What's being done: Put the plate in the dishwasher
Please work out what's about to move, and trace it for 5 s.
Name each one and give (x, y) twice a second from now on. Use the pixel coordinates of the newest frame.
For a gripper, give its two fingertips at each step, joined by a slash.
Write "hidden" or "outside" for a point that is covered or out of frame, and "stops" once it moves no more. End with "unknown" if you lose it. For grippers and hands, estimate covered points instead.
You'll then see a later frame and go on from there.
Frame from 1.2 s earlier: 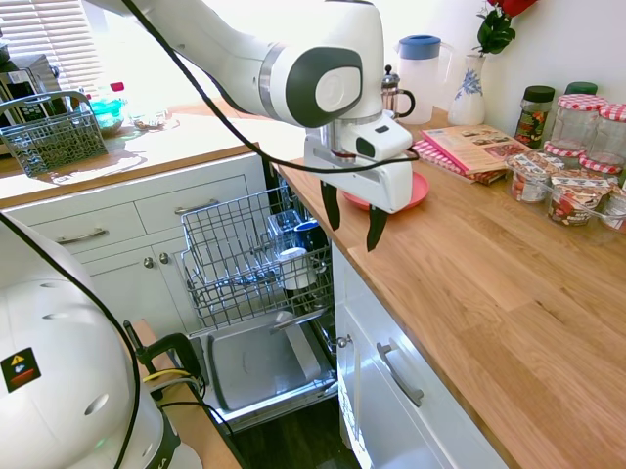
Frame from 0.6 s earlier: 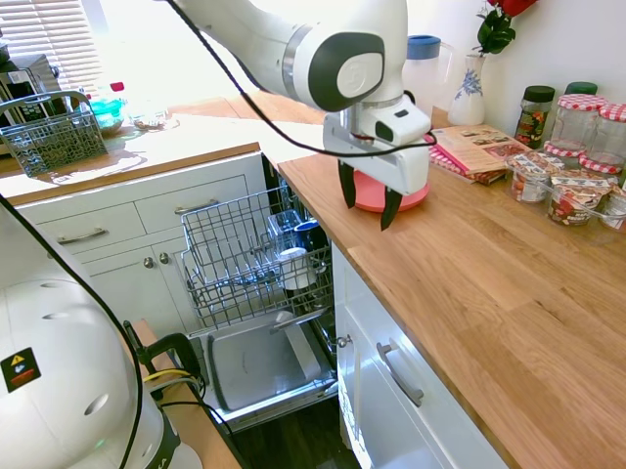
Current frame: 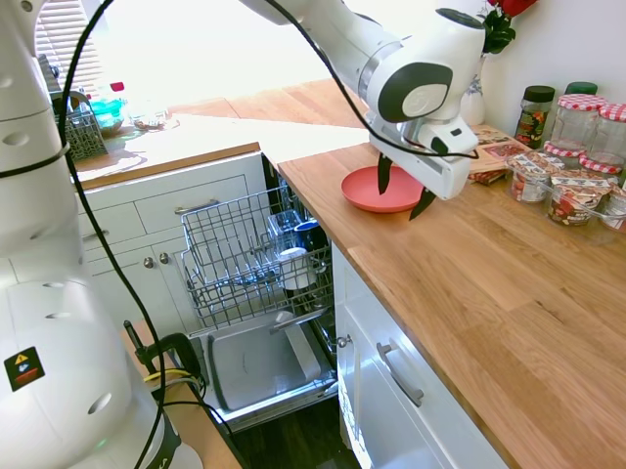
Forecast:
red plate: (384, 189) (384, 189) (384, 188) (379, 187) (363, 183) (322, 169) (268, 173) (218, 182) (222, 210) (232, 211) (227, 229)
robot gripper with black fingers: (381, 194)/(410, 220) (386, 196)/(410, 217) (391, 198)/(409, 214) (395, 201)/(402, 211) (387, 192)/(389, 198) (352, 167)/(354, 172) (286, 162)/(289, 163) (223, 161)/(227, 158) (224, 190)/(228, 187) (229, 186)/(232, 184) (217, 204)/(221, 201)

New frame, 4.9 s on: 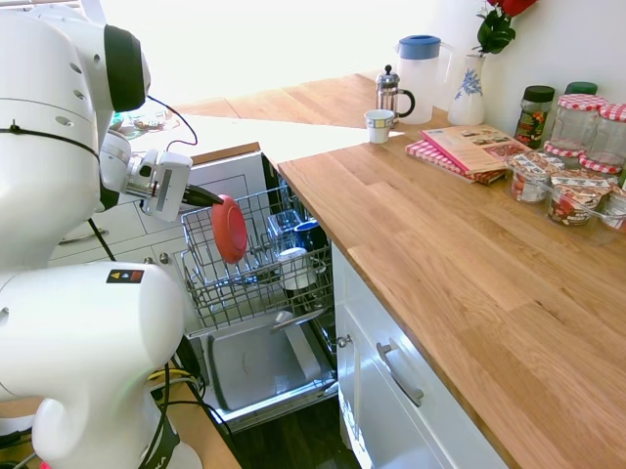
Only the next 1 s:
red plate: (229, 229) (224, 231) (228, 244)

